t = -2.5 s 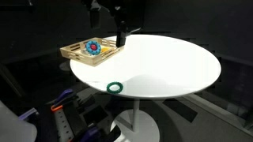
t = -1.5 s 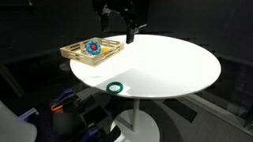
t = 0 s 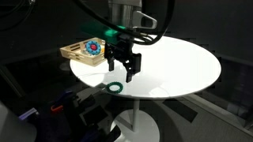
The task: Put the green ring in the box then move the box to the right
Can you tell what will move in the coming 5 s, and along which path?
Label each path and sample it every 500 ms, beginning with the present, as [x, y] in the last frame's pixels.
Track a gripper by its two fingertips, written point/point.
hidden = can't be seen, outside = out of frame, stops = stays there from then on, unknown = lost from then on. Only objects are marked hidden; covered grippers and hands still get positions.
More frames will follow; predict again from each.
green ring: [115, 88] [115, 88] [115, 88] [115, 88] [115, 88] [115, 88] [115, 87] [115, 84] [112, 73] [108, 56] [101, 44]
gripper: [127, 82]/[112, 71] [127, 84]/[111, 74] [128, 85]/[113, 75] [127, 87]/[112, 78] [126, 89]/[111, 80] [125, 90]/[110, 81] [122, 91]/[112, 84] [123, 89]/[113, 82] [121, 77]/[110, 71] [117, 58]/[106, 55] [110, 46]/[98, 44]

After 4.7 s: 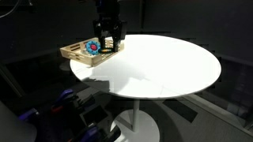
green ring: [106, 50] [100, 43] [97, 41] [97, 41] [98, 38] [98, 36] [98, 36] [97, 41] [96, 45] [95, 49] [94, 54]
gripper: [115, 53]/[104, 50] [107, 44]/[96, 42] [106, 43]/[95, 41] [106, 43]/[95, 41] [106, 41]/[95, 39] [105, 35]/[94, 34] [105, 36]/[95, 36] [104, 41]/[94, 41] [103, 45]/[94, 44] [106, 45]/[92, 44] [108, 45]/[95, 45]

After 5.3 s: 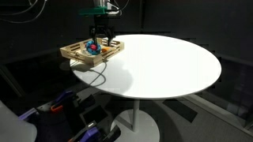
green ring: [94, 56] [94, 56] [94, 56] [94, 57] [93, 57] [95, 58] [98, 60] [100, 61] [104, 63] [110, 65] [113, 68]
wooden slatted box: [92, 51] [92, 51] [92, 51] [92, 52] [91, 52] [93, 53] [96, 55] [100, 56] [105, 59] [111, 61] [114, 63]
gripper: [109, 47]/[97, 46] [111, 50]/[99, 49] [109, 53]/[102, 52] [107, 53]/[104, 53] [106, 54]/[105, 53] [108, 55]/[106, 54] [110, 57]/[108, 56] [111, 58]/[110, 58] [115, 61]/[113, 61] [122, 63]/[120, 63] [124, 67]/[122, 66]

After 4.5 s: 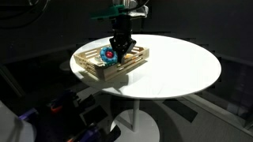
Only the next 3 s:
green ring: [110, 65] [113, 68] [115, 69] [116, 71] stops
wooden slatted box: [111, 61] [114, 63] [117, 65] stops
gripper: [122, 63]/[120, 63] [124, 67]/[123, 66] [127, 68]/[125, 68] [132, 67]/[122, 64] [131, 50]/[116, 49] [119, 37]/[105, 35] [108, 24]/[95, 21]

